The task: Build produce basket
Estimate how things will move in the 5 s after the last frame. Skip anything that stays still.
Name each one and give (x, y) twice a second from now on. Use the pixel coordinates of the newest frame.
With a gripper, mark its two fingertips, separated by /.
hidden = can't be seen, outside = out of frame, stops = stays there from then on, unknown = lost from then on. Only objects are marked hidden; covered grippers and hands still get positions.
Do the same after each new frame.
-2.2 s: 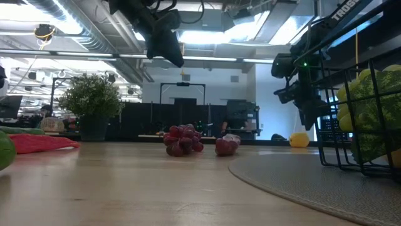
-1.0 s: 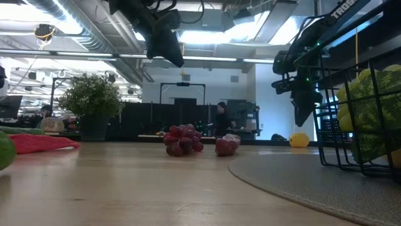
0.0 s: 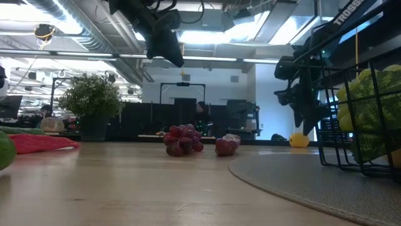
robot's right gripper: (305, 136)/(298, 128) (300, 135)/(294, 128) (297, 135)/(293, 128) (299, 134)/(300, 129) (300, 142)/(299, 134) (296, 142)/(295, 134) (293, 140)/(293, 135) (293, 140)/(292, 136) (295, 136)/(296, 135) (293, 135)/(296, 135) (291, 135)/(294, 135)

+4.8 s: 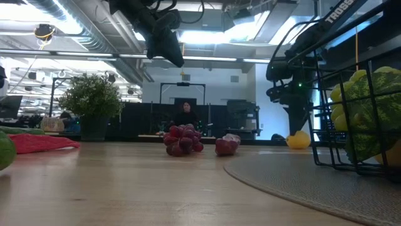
robot's right gripper: (291, 135)/(294, 135) (291, 135)/(294, 135) (290, 135)/(292, 135) (288, 130)/(289, 130) (301, 124)/(297, 126) (303, 123)/(297, 126) (303, 120)/(297, 125) (306, 124)/(301, 130) (306, 132)/(299, 134) (302, 132)/(294, 134) (301, 147)/(292, 145)

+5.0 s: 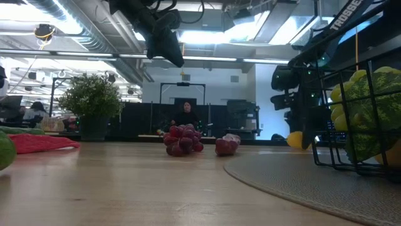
yellow lemon: (299, 140) (299, 140) (298, 137) (293, 85) (338, 37) (383, 1) hidden hidden hidden hidden hidden
robot's left gripper: (183, 65)/(184, 63) (183, 65)/(184, 63) (183, 65)/(184, 63) (183, 65)/(184, 63) (194, 51)/(195, 49) (205, 27)/(204, 24) (210, 11)/(209, 7) (210, 7)/(209, 2) stops
robot's right gripper: (301, 147)/(292, 145) (299, 148)/(298, 147) (296, 143)/(298, 144) (287, 94)/(290, 97) (312, 22)/(317, 31) outside outside outside outside outside outside

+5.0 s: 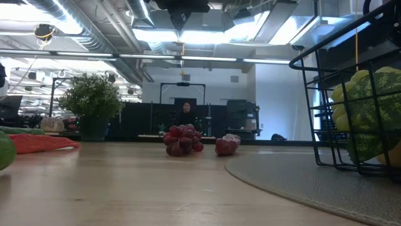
robot's left gripper: (209, 6)/(208, 2) (209, 6)/(208, 2) (207, 11)/(206, 6) (194, 24)/(193, 19) (132, 54)/(135, 49) (82, 62)/(86, 59) (127, 54)/(128, 51) (147, 83)/(152, 77) (183, 115)/(189, 112) (180, 133)/(186, 130) (182, 132)/(188, 130)
robot's right gripper: outside outside outside outside/(359, 8) outside outside outside stops

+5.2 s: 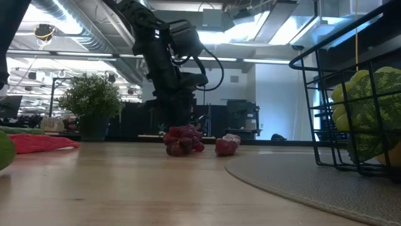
bunch of red grapes: (184, 140) (184, 140) (184, 140) (188, 139) (201, 125) (220, 88) (240, 45) (260, 3) (267, 4) (274, 6) (266, 4)
robot's left gripper: (183, 132)/(189, 129) (186, 131)/(192, 128) (188, 135)/(193, 132) (201, 127)/(201, 127) (209, 104)/(209, 103) (224, 48)/(224, 48) outside outside outside outside outside

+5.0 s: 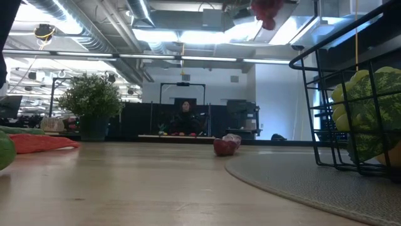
bunch of red grapes: (266, 4) (265, 6) (268, 4) (270, 11) (275, 12) (280, 12) (316, 1) (341, 33) (343, 55) (335, 63) (329, 67)
robot's left gripper: outside outside outside outside (252, 2)/outside outside outside outside outside outside (201, 20)/(203, 15)
robot's right gripper: outside outside outside outside outside outside outside outside (355, 27)/(355, 27) (343, 22)/(341, 32) outside/(342, 0)

